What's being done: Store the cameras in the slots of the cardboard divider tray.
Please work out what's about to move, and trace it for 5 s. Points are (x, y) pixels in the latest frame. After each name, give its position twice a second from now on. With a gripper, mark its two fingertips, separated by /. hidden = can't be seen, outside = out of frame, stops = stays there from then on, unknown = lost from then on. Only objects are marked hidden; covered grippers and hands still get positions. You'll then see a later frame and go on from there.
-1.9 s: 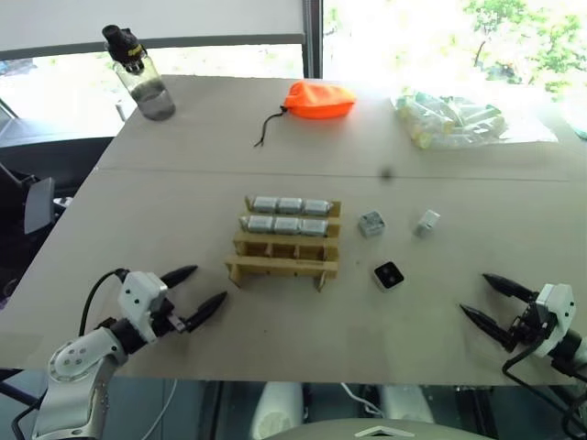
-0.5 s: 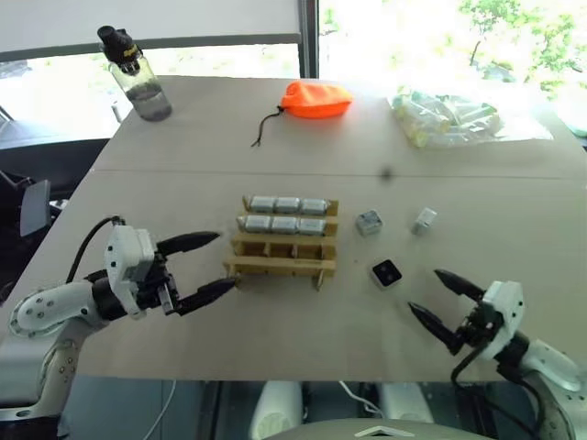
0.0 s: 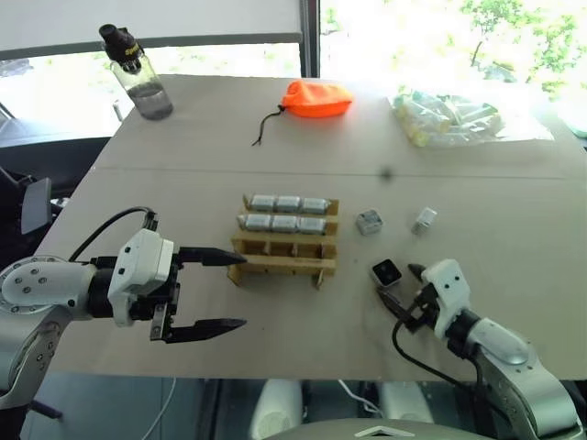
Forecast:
silver camera with black face: (387, 275) (388, 272) (368, 257) (319, 255) (283, 242) (278, 238) (277, 240) (256, 237) (240, 240) (247, 240) (251, 241)
left gripper: (248, 260)/(247, 322) (244, 261)/(246, 321) (249, 248)/(257, 302) (268, 227)/(273, 270) (274, 221)/(281, 256) (278, 225)/(289, 246) (279, 226)/(290, 245) (259, 225)/(268, 246) (242, 229)/(251, 247) (251, 230)/(258, 247) (259, 230)/(265, 249)
right gripper: (408, 266)/(377, 290) (399, 263)/(375, 278) (374, 245)/(361, 269) (316, 240)/(320, 265) (276, 226)/(286, 251) (267, 225)/(280, 248) (272, 222)/(292, 259) (342, 233)/(335, 287) (388, 264)/(374, 313) (390, 256)/(373, 306) (392, 251)/(373, 301)

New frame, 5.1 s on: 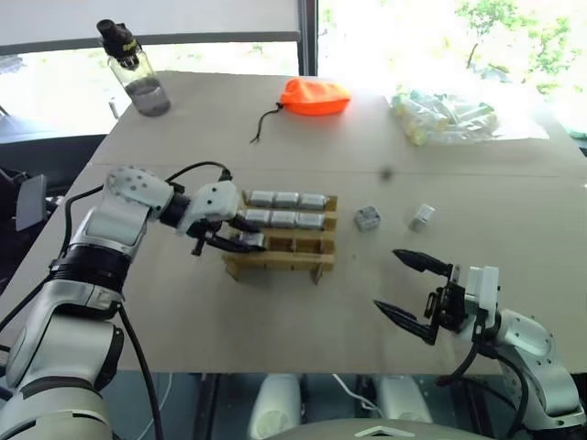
small silver camera: (423, 217) (423, 217) (423, 217) (422, 216) (422, 214) (376, 217) (296, 228) (261, 225) (270, 234) (278, 243) (276, 245)
left gripper: (260, 230)/(266, 249) (265, 215)/(258, 258) (257, 209)/(255, 256) (253, 206)/(257, 255) (250, 203)/(258, 253) (247, 206)/(253, 257) (218, 219)/(229, 267) (187, 229)/(203, 274) (193, 230)/(207, 275) (198, 231)/(211, 277) (204, 230)/(216, 275)
right gripper: (393, 250)/(373, 301) (409, 233)/(380, 267) (430, 214)/(394, 226) (429, 215)/(403, 223) (428, 215)/(412, 220) (384, 213)/(372, 224) (302, 218)/(297, 241) (274, 204)/(269, 230) (304, 184)/(294, 217) (334, 164)/(319, 205) (366, 184)/(342, 212)

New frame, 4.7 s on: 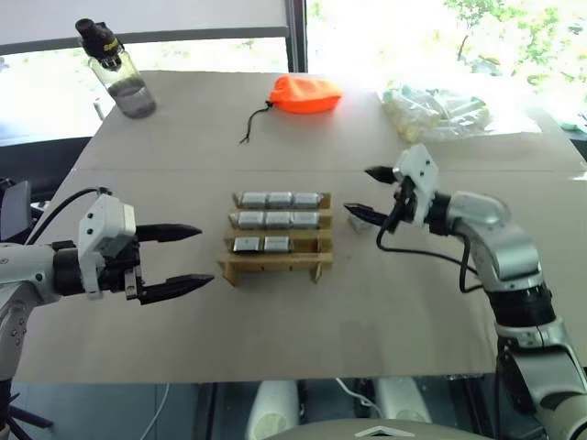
gray square camera: (360, 218) (360, 218) (360, 218) (344, 213) (323, 207) (305, 204) (298, 205) (298, 210) (300, 214) (303, 222) (308, 235)
left gripper: (203, 231)/(215, 277) (205, 229)/(216, 274) (207, 226)/(218, 271) (235, 209)/(242, 252) (269, 187)/(272, 228) (292, 176)/(292, 213) (296, 186)/(297, 205) (298, 194)/(297, 206) (298, 198)/(296, 213) (302, 207)/(299, 223) (307, 219)/(305, 237)
right gripper: (364, 170)/(343, 204) (367, 193)/(342, 218) (370, 216)/(341, 231) (349, 207)/(331, 225) (323, 194)/(320, 219) (299, 188)/(309, 216) (291, 190)/(304, 217) (286, 184)/(304, 219) (332, 190)/(335, 234) (390, 223)/(380, 270) (405, 253)/(402, 303)

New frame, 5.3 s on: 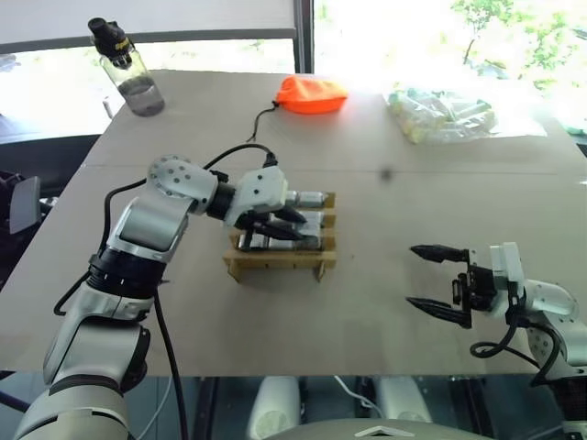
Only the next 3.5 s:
left gripper: (306, 221)/(305, 238) (309, 212)/(307, 246) (296, 197)/(302, 242) (254, 228)/(269, 270) (212, 259)/(236, 299) (220, 270)/(243, 312) (241, 281)/(263, 324) (263, 291)/(282, 336)
right gripper: (409, 248)/(405, 298) (409, 246)/(403, 295) (404, 243)/(396, 289) (372, 222)/(360, 266) (340, 202)/(323, 243) (348, 206)/(330, 245) (374, 219)/(356, 257) (400, 232)/(382, 269)

